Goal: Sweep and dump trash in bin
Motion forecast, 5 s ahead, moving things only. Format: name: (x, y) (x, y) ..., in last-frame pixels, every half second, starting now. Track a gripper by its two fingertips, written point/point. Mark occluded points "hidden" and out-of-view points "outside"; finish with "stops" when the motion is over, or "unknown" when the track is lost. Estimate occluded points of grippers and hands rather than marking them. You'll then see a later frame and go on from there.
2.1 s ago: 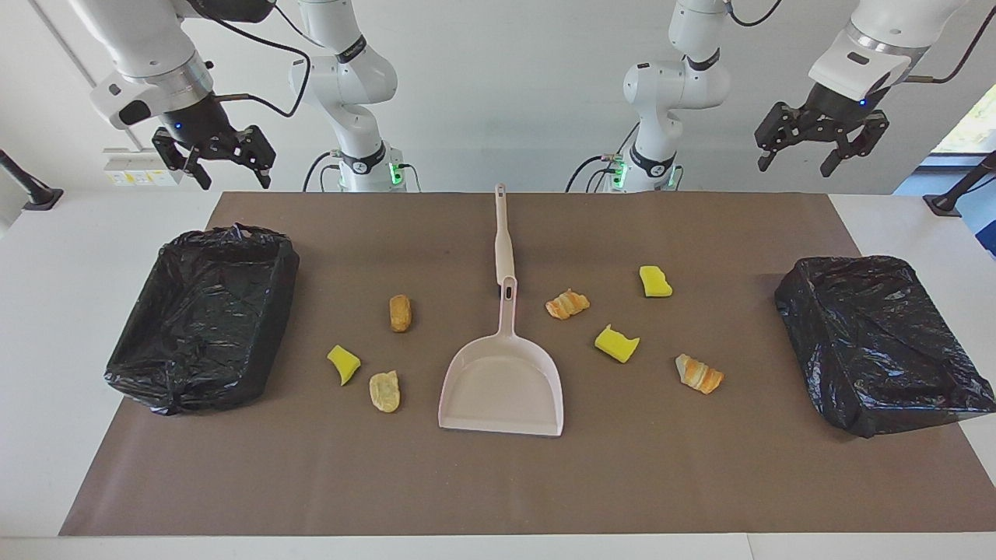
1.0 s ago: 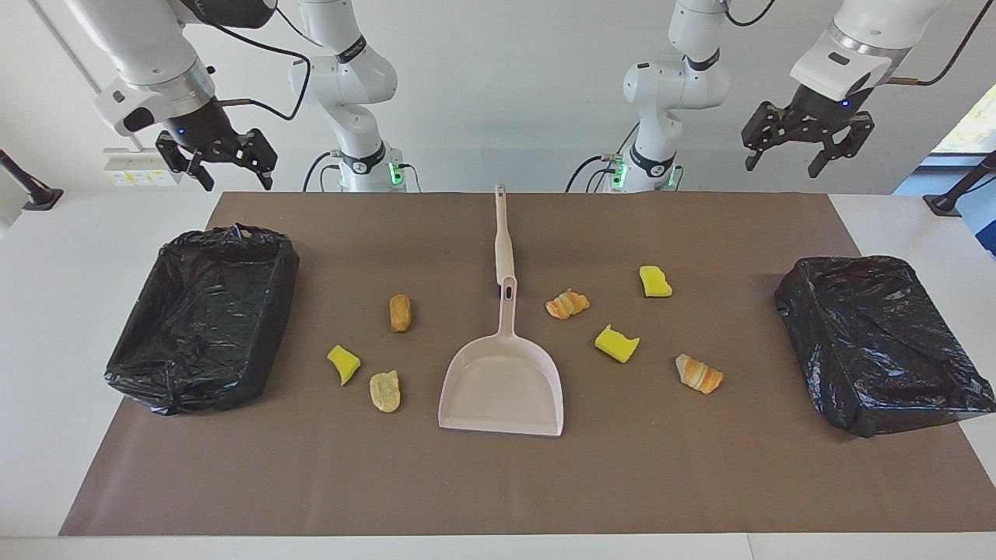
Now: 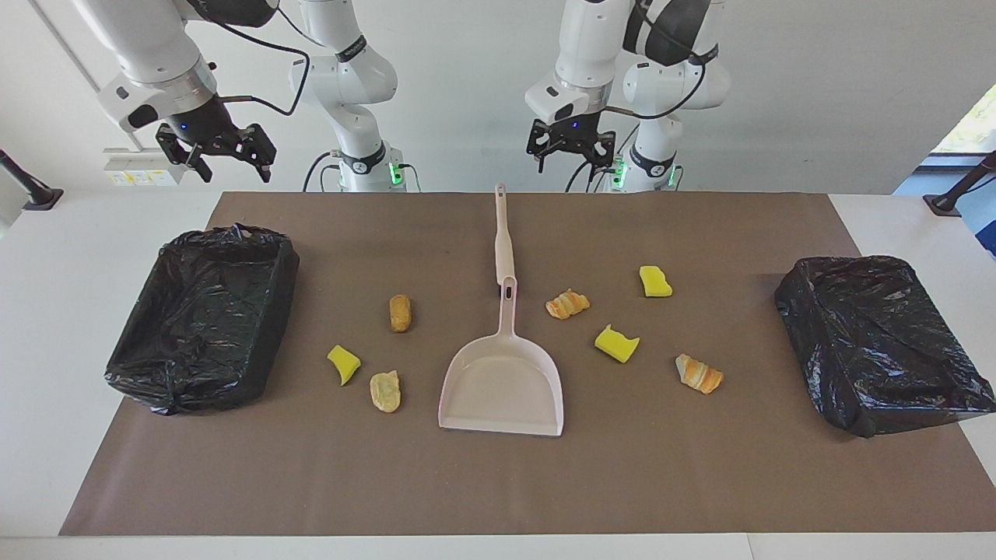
beige hand brush: (503, 244) (503, 244) (503, 244) (503, 244) (516, 246) (538, 251) (549, 272) (576, 289) (609, 302) (646, 310) (653, 277)
small croissant: (568, 305) (568, 305) (568, 305) (568, 305) (568, 305) (568, 305) (569, 305) (586, 313) (623, 327) (658, 338) (666, 339)
notched yellow sponge piece: (616, 344) (616, 344) (616, 344) (616, 344) (616, 344) (616, 344) (616, 344) (619, 345) (643, 356) (676, 362) (682, 361)
robot's left gripper: (544, 171)/(590, 178) (503, 195)/(542, 201) (492, 207)/(528, 212) (489, 209)/(519, 214) (498, 213)/(508, 215) (533, 207)/(543, 206) (537, 229)/(548, 229) (559, 245)/(570, 243) (584, 256)/(595, 254) (627, 262)/(638, 260) (639, 227)/(651, 227)
robot's right gripper: (212, 178)/(266, 179) (229, 197)/(280, 197) (239, 210)/(287, 210) (245, 217)/(293, 216) (258, 225)/(307, 225) (308, 242)/(357, 244) (398, 270)/(443, 278) (406, 273)/(451, 281) (429, 278)/(473, 285) (478, 295)/(520, 302) (486, 301)/(527, 305)

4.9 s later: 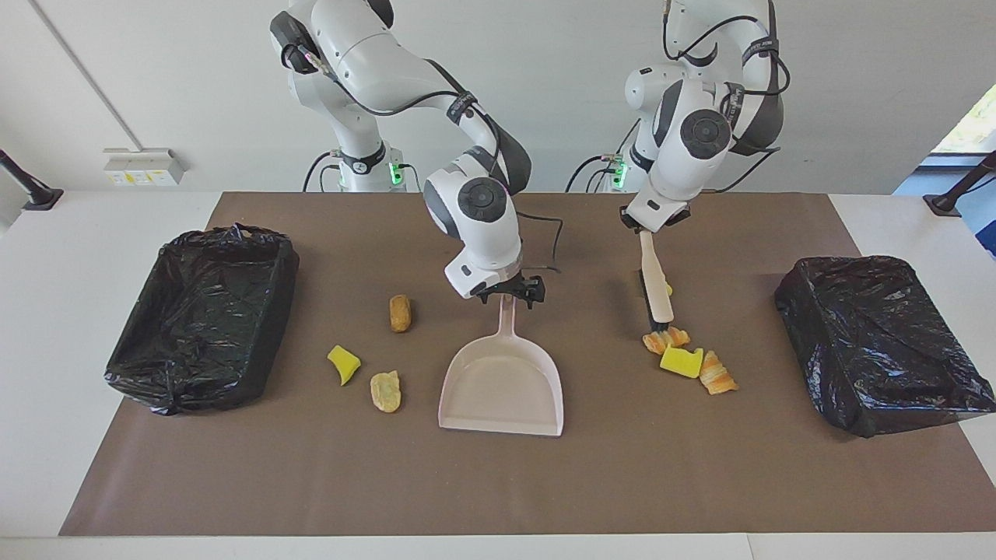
beige hand brush: (655, 282) (643, 257) (650, 254) (667, 280) (707, 298) (781, 322) (734, 326) (682, 315) (630, 304) (562, 296) (583, 290)
pale pink dustpan: (503, 378) (503, 378) (501, 378) (499, 371) (503, 342) (494, 300) (505, 306) (522, 312) stops
small croissant: (666, 339) (666, 338) (666, 338) (666, 338) (666, 339) (666, 338) (666, 338) (648, 336) (608, 342) (540, 339) (535, 339)
striped croissant piece: (716, 373) (716, 373) (716, 373) (716, 373) (716, 373) (716, 373) (716, 373) (687, 378) (679, 375) stops
notched yellow sponge piece: (682, 361) (682, 361) (682, 361) (682, 361) (682, 361) (682, 361) (682, 361) (646, 370) (637, 373) stops
yellow sponge piece: (655, 282) (655, 282) (658, 286) (671, 306) (674, 311) (672, 311) (672, 311) (653, 305) (602, 296) (533, 291) (528, 291)
robot's left gripper: (638, 231)/(649, 231) (652, 209)/(663, 213) (673, 216)/(682, 222) (686, 252)/(695, 260) (711, 251)/(723, 257) (767, 272)/(780, 273) (721, 279)/(733, 280) (680, 265)/(691, 267) (623, 255)/(634, 256) (557, 249)/(568, 251) (573, 239)/(584, 240)
robot's right gripper: (487, 301)/(529, 306) (494, 301)/(518, 303) (496, 300)/(516, 302) (496, 298)/(511, 299) (465, 270)/(480, 266) (421, 255)/(430, 245) (424, 281)/(430, 269) (446, 286)/(452, 275) stops

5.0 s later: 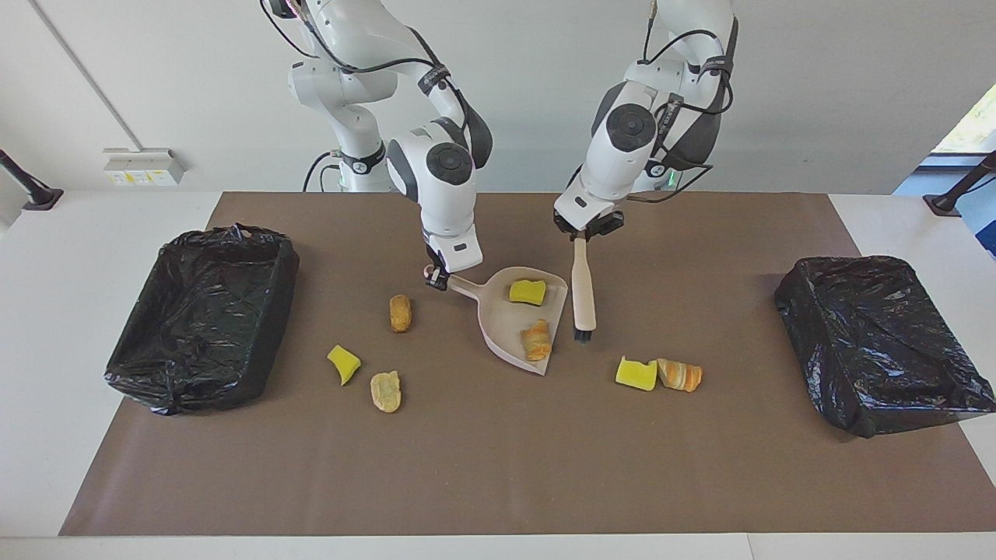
beige hand brush: (582, 289) (689, 340) (734, 382) (649, 358) (567, 316) (563, 283) (567, 268) (569, 248) (583, 306) (564, 298) (545, 288)
small croissant: (535, 339) (535, 339) (535, 339) (524, 335) (504, 328) (502, 326) stops
striped croissant piece: (679, 375) (679, 375) (678, 375) (618, 354) (535, 322) (526, 313) (526, 311) (527, 311) (528, 311) (524, 308) (521, 305)
notched yellow sponge piece: (637, 373) (637, 373) (636, 373) (597, 366) (536, 347) (530, 331) (535, 332) (552, 337) (556, 338) (536, 331) (517, 325)
robot's left gripper: (572, 239)/(583, 239) (670, 285)/(682, 285) (728, 327)/(741, 330) (653, 311)/(665, 315) (578, 266)/(589, 270) (562, 234)/(574, 238) (583, 197)/(595, 200) (581, 211)/(593, 213) (582, 258)/(593, 260) (552, 243)/(562, 246) (559, 233)/(570, 236)

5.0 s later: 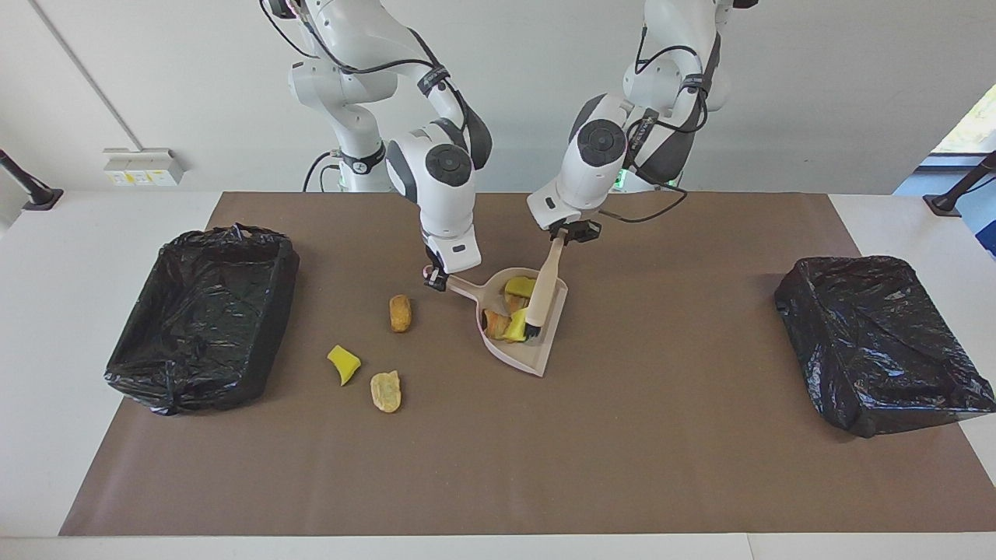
beige hand brush: (545, 288) (553, 272) (541, 227) (537, 205) (542, 205) (571, 249) (587, 264) (551, 231) (522, 207) stops
pale pink dustpan: (517, 316) (516, 316) (514, 318) (510, 321) (510, 322) (497, 328) (460, 331) (399, 325) (365, 296) (339, 251) (287, 258)
small croissant: (496, 324) (499, 325) (497, 327) (493, 330) (493, 332) (480, 338) (441, 342) (381, 341) (346, 316) (318, 279) (264, 277)
striped croissant piece: (521, 305) (523, 307) (522, 309) (518, 313) (516, 315) (505, 321) (469, 322) (414, 314) (383, 287) (352, 244) (303, 249)
notched yellow sponge piece: (517, 325) (526, 318) (531, 309) (545, 346) (544, 348) (538, 358) (501, 360) (436, 349) (390, 313) (343, 265) (292, 275)
yellow sponge piece: (523, 286) (524, 288) (523, 289) (521, 292) (521, 293) (511, 297) (476, 297) (425, 288) (399, 259) (372, 215) (318, 226)
robot's left gripper: (559, 233)/(570, 236) (559, 208)/(570, 211) (550, 179)/(561, 183) (554, 156)/(565, 159) (556, 156)/(567, 159) (575, 200)/(587, 203) (590, 217)/(602, 219) (543, 186)/(554, 186) (512, 170)/(522, 170) (509, 175)/(519, 174) (502, 177)/(531, 177)
robot's right gripper: (441, 289)/(447, 278) (441, 289)/(447, 278) (440, 290)/(446, 279) (435, 292)/(442, 280) (433, 292)/(440, 281) (421, 298)/(428, 286) (379, 303)/(387, 290) (321, 306)/(332, 292) (295, 286)/(307, 271) (275, 261)/(287, 246) (220, 249)/(232, 235)

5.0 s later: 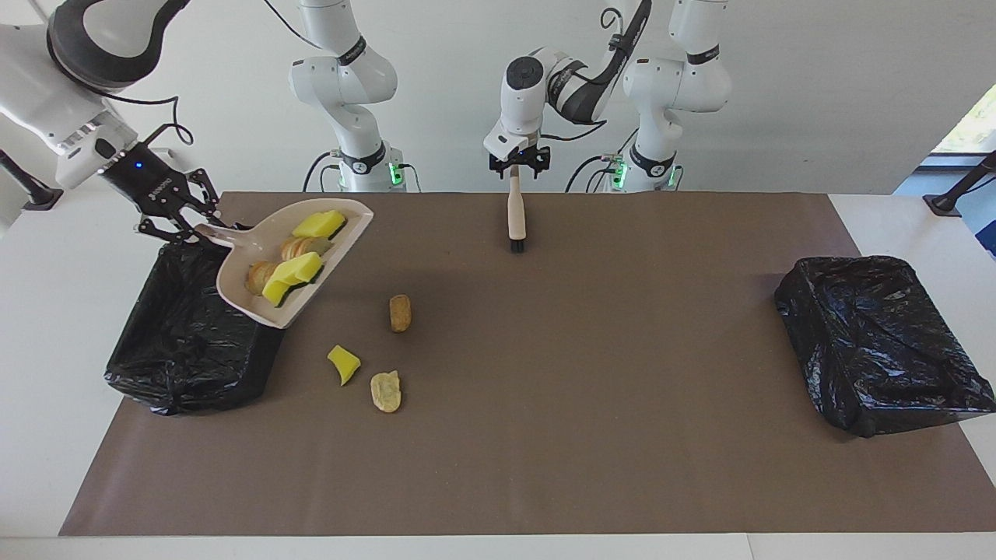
pale pink dustpan: (288, 258) (219, 254) (168, 266) (167, 276) (168, 281) (172, 271) (162, 260) (162, 260) (194, 275) (271, 319) (390, 373)
small croissant: (265, 277) (194, 266) (143, 275) (158, 289) (202, 305) (214, 298) (233, 327) (230, 337) (232, 351) hidden (232, 352)
striped croissant piece: (303, 249) (236, 246) (183, 256) (194, 270) (239, 281) (240, 282) (237, 280) (235, 282) hidden (219, 291) (219, 291)
notched yellow sponge piece: (293, 275) (225, 272) (184, 284) (201, 297) (241, 313) (249, 308) (246, 308) (244, 308) (244, 310) hidden (244, 310)
yellow sponge piece: (319, 226) (252, 223) (196, 238) (202, 249) (243, 256) (250, 258) (243, 261) (241, 261) hidden (232, 266) (232, 266)
robot's left gripper: (502, 177)/(531, 177) (516, 188)/(553, 188) (595, 193)/(640, 197) (712, 170)/(765, 173) (746, 171)/(802, 174) (747, 157)/(803, 160) (752, 156)/(807, 159) (757, 160)/(813, 162) stops
robot's right gripper: (221, 249)/(233, 235) (133, 218)/(147, 206) (65, 223)/(80, 212) (62, 241)/(72, 228) (59, 247)/(68, 233) (61, 237)/(70, 222) (46, 217)/(57, 203) (47, 212)/(58, 197) (95, 207)/(114, 196) (253, 236)/(274, 231) (401, 301)/(418, 300)

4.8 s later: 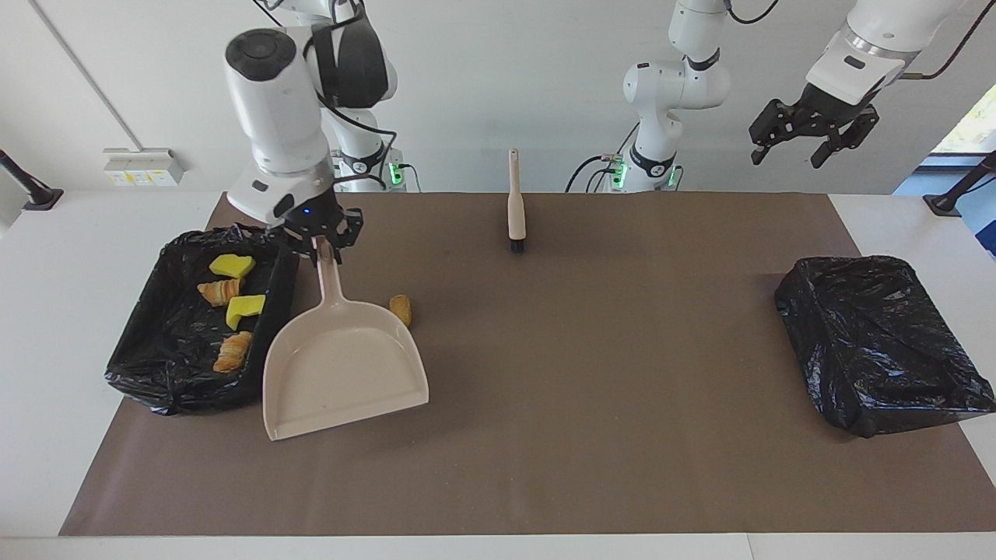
pale pink dustpan: (342, 359) (453, 391) (504, 403) (534, 401) stops
robot's left gripper: (759, 160)/(814, 162) (759, 160)/(814, 162) (759, 160)/(814, 162) (759, 160)/(814, 162) (759, 160)/(814, 162) (759, 160)/(814, 162) (759, 160)/(814, 162) (759, 160)/(814, 162) (706, 183)/(763, 188) (593, 258)/(643, 265) (536, 311)/(582, 315)
robot's right gripper: (336, 272)/(355, 269) (459, 310)/(476, 309) (523, 322)/(538, 322) (535, 317)/(550, 317) (528, 323)/(544, 323) (512, 313)/(554, 313) (494, 255)/(540, 260) (495, 176)/(535, 181) (492, 158)/(528, 161) (496, 168)/(530, 168) (496, 169)/(530, 168)

